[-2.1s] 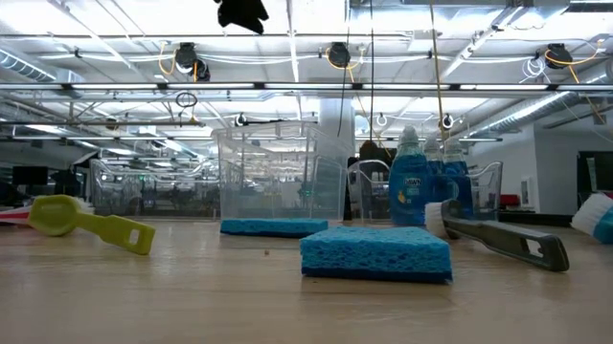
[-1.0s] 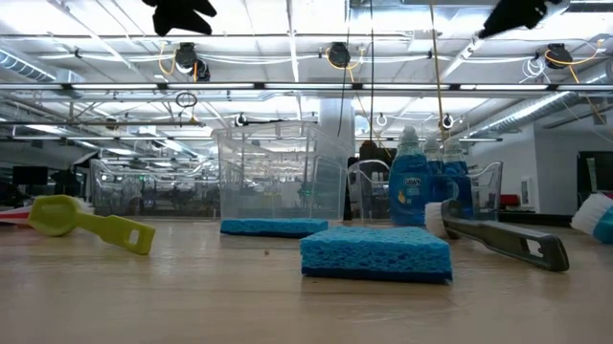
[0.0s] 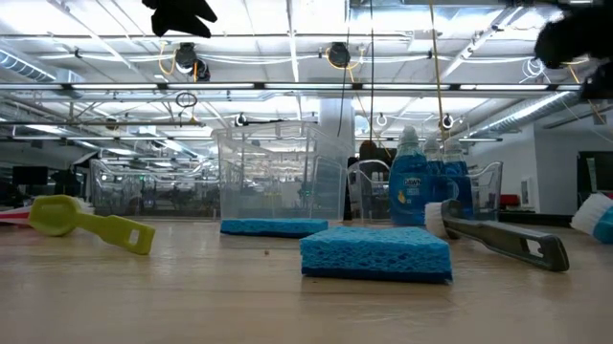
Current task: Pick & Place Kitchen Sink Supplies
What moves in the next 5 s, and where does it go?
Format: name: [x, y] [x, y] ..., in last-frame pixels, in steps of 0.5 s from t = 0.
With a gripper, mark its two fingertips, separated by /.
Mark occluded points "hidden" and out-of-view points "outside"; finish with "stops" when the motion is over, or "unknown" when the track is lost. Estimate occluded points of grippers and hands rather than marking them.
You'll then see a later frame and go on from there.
robot's left gripper: [213, 37]/[217, 21] [213, 38]/[217, 23] [212, 38]/[217, 23] [212, 38]/[217, 24] [212, 39]/[217, 24] [212, 38]/[217, 24] [213, 38]/[217, 24] [213, 38]/[217, 24] [214, 35]/[219, 20] [229, 14]/outside [277, 5]/outside
robot's right gripper: outside outside outside outside outside outside outside outside outside [409, 29]/[409, 29] [400, 31]/[400, 31]

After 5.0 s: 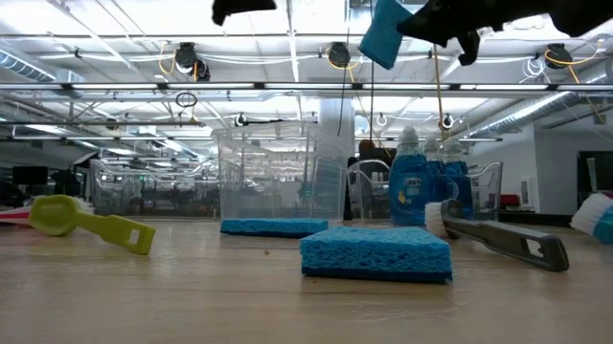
blue sponge: [387, 32] [373, 30] [361, 28] [358, 27] [353, 26] [347, 26] [318, 30] [272, 38] [227, 45] [173, 75] [161, 125]
robot's left gripper: [277, 5]/outside [318, 6]/outside [331, 16]/[341, 2] [333, 22]/[344, 9] [335, 25]/[346, 11] [337, 28]/[342, 21] [339, 27]/[339, 26] [300, 39]/[301, 38] [224, 46]/[225, 46] [168, 78]/[169, 78] [165, 128]/[165, 129]
robot's right gripper: [400, 31]/[400, 31] [379, 25]/[379, 25] [376, 26]/[376, 26] [374, 24]/[374, 24] [369, 22]/[369, 22] [362, 23]/[362, 23] [361, 19]/[361, 20] [356, 15]/[362, 28] [363, 21]/[369, 33] [378, 15]/[384, 27] [379, 16]/[385, 28]

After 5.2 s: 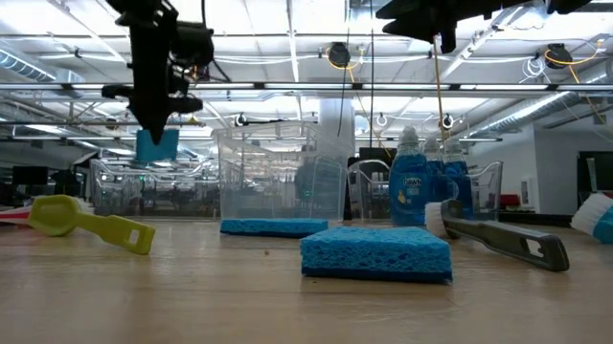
blue sponge: [157, 145] [152, 175] [148, 177] [144, 183] [141, 193] [138, 204] [131, 213] stops
robot's left gripper: [156, 145]/[157, 145] [151, 175]/[152, 175] [149, 176]/[150, 176] [142, 182]/[144, 182] [137, 188]/[142, 188] [126, 186]/[147, 188] [144, 187]/[171, 182] [166, 126]/[189, 113] [212, 73]/[223, 44] [247, 49]/[259, 5] [241, 85]/[268, 31]

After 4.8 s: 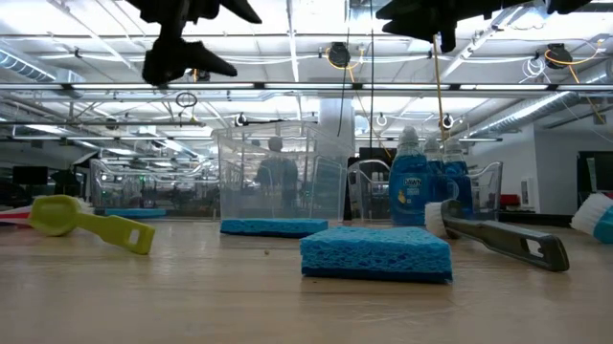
robot's left gripper: [244, 73]/[263, 22] [229, 104]/[269, 52] [240, 127]/[280, 81] [244, 131]/[283, 88] [259, 132]/[297, 97] [270, 162]/[319, 143] [264, 183]/[306, 166] [251, 200]/[294, 186] [243, 235]/[288, 221] [234, 244]/[283, 232] [222, 245]/[278, 236]
robot's right gripper: [379, 17]/[384, 27] [379, 19]/[384, 27] [381, 33]/[386, 39] [408, 43]/[407, 51] [444, 39]/[438, 50] [461, 28]/[453, 41] [462, 25]/[454, 38] [470, 16]/[459, 31] [475, 8]/[464, 23] stops

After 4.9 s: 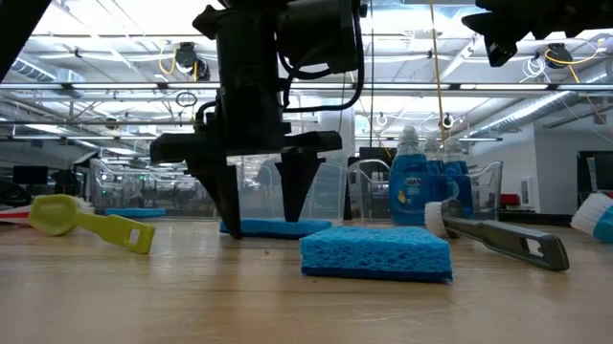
blue sponge: [276, 228] [263, 228] [249, 226] [250, 189] [261, 130] hidden hidden hidden hidden [204, 39] [176, 52]
robot's left gripper: [223, 245]/[278, 235] [202, 245]/[262, 240] [212, 243]/[231, 242] [201, 238]/[202, 237] [247, 138]/[248, 138] outside outside outside outside [230, 35]/[230, 35] [168, 60]/[168, 60]

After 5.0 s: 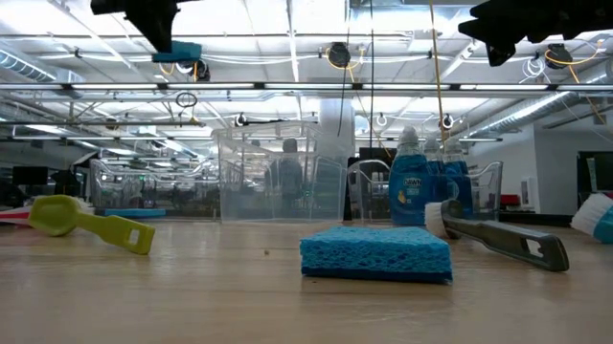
blue sponge: [176, 52] [168, 74] [176, 97] [189, 142] [175, 177] [180, 185] [160, 186] [148, 189] [141, 195] [135, 202] [132, 204]
robot's left gripper: [168, 60]/[168, 60] [159, 80]/[159, 80] [168, 102]/[168, 102] [180, 144]/[180, 144] [165, 177]/[165, 177] [170, 189]/[170, 189] [148, 188]/[148, 188] [132, 194]/[132, 194] [129, 196]/[130, 196] [125, 192]/[134, 195] [140, 151]/[159, 151]

